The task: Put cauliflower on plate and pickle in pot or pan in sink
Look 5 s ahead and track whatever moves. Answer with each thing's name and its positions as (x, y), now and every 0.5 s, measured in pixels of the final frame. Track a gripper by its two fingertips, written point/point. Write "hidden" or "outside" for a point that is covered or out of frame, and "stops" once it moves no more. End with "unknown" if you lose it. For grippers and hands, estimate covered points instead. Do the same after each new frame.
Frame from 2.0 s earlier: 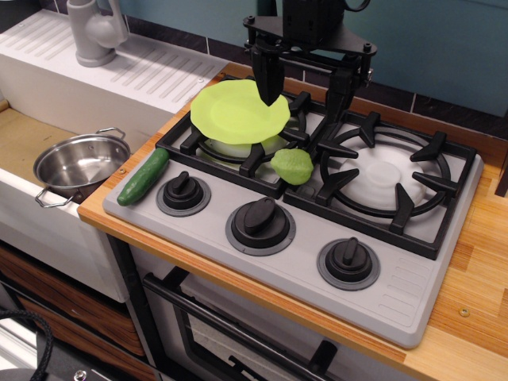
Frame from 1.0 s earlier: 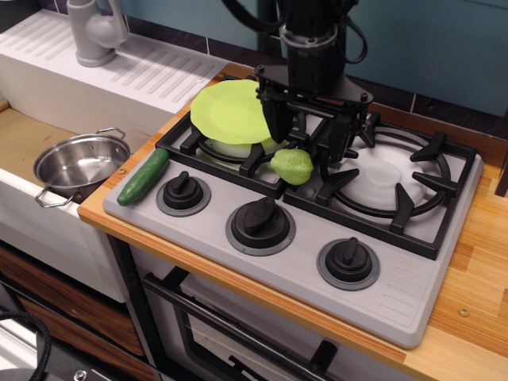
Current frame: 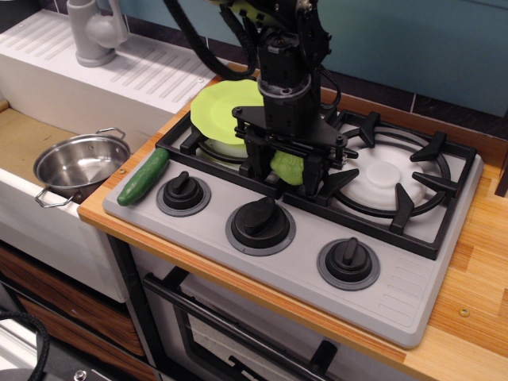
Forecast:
light green cauliflower: (291, 166) (289, 156) (284, 80) (269, 35) (251, 52) (244, 85) (244, 108) (248, 110) stops
black robot gripper: (261, 179)/(310, 195) (260, 168)/(307, 184) (256, 90)/(306, 110) (241, 48)/(286, 61) (225, 64)/(265, 78) (218, 94)/(262, 109) (217, 116)/(264, 132) (218, 81)/(267, 98) (211, 55)/(262, 71) (202, 56)/(253, 72) (154, 62)/(209, 75)

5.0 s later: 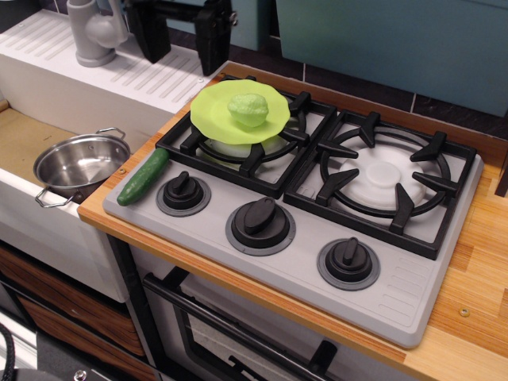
dark green pickle: (144, 177) (144, 177) (144, 177) (144, 177) (144, 177) (137, 176) (121, 174) (123, 178) (125, 166) (99, 154) (73, 141)
black robot gripper: (154, 62)/(209, 75) (122, 94)/(174, 108) (109, 117)/(161, 133) (115, 135)/(166, 148) (117, 152)/(164, 164) (107, 168)/(152, 178) (108, 176)/(155, 188) (112, 177)/(139, 185) (115, 166)/(142, 175) (89, 153)/(114, 162) (63, 141)/(87, 149)

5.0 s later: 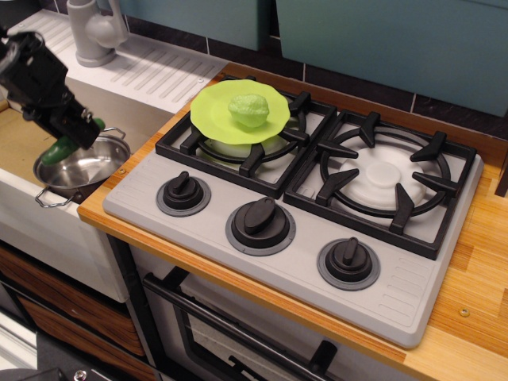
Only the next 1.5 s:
dark green pickle: (73, 141) (84, 166) stops
black robot gripper: (63, 141)/(87, 149) (59, 158)/(86, 164) (44, 145)/(83, 149) (22, 97)/(67, 101)

